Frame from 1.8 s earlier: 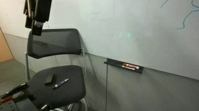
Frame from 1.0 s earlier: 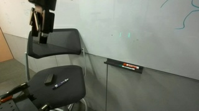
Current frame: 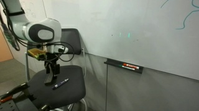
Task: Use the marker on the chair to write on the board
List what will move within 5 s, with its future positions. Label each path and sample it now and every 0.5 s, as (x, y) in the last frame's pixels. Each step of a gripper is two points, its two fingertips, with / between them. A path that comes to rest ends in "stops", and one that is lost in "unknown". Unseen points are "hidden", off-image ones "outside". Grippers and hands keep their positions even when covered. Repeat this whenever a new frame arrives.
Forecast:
dark blue marker: (60, 84) (60, 84) (60, 84) (60, 84) (60, 84) (60, 84) (60, 83) (62, 76) (70, 64) (79, 52) (87, 44)
gripper: (55, 79)/(48, 73) (61, 82)/(56, 77) (60, 83)/(55, 79) (60, 82)/(54, 78) (63, 84)/(57, 81) (62, 84)/(59, 82) (62, 84)/(60, 83) (64, 77)/(62, 77) (72, 65)/(71, 65) (82, 52)/(80, 52) (90, 44)/(88, 44)

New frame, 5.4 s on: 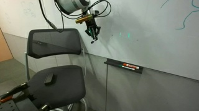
dark blue marker: (94, 40) (100, 37) (101, 38) (102, 36) (102, 35) (104, 36) (106, 36) (107, 37) (108, 39) (109, 40) (103, 43)
gripper: (97, 40)/(95, 41) (103, 38)/(101, 38) (104, 37)/(102, 38) (105, 35)/(103, 36) (105, 35)/(103, 36) (107, 35)/(105, 36) (109, 36)/(107, 37) (110, 36)/(108, 37) (110, 38)/(108, 39) (114, 39)/(112, 39) (107, 43)/(105, 44)

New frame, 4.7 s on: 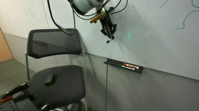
dark blue marker: (110, 40) (98, 45) (93, 47) (95, 46) (97, 46) (99, 46) (101, 46) (104, 46) (107, 46) (110, 50) (111, 51)
gripper: (114, 39)/(112, 40) (100, 46)/(98, 46) (96, 47)/(94, 47) (98, 45)/(96, 45) (100, 44)/(98, 45) (102, 45)/(100, 46) (103, 45)/(101, 46) (106, 44)/(104, 45) (110, 44)/(108, 45) (114, 47)/(112, 48) (114, 51)/(112, 51)

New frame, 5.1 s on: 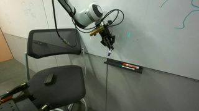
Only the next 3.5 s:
dark blue marker: (110, 51) (91, 49) (73, 56) (60, 67) (56, 75) (55, 81) stops
gripper: (113, 50)/(111, 50) (94, 49)/(92, 50) (77, 56)/(74, 56) (63, 66)/(61, 66) (57, 76)/(54, 75) (56, 79)/(53, 79) (57, 71)/(48, 69) (64, 55)/(53, 52)

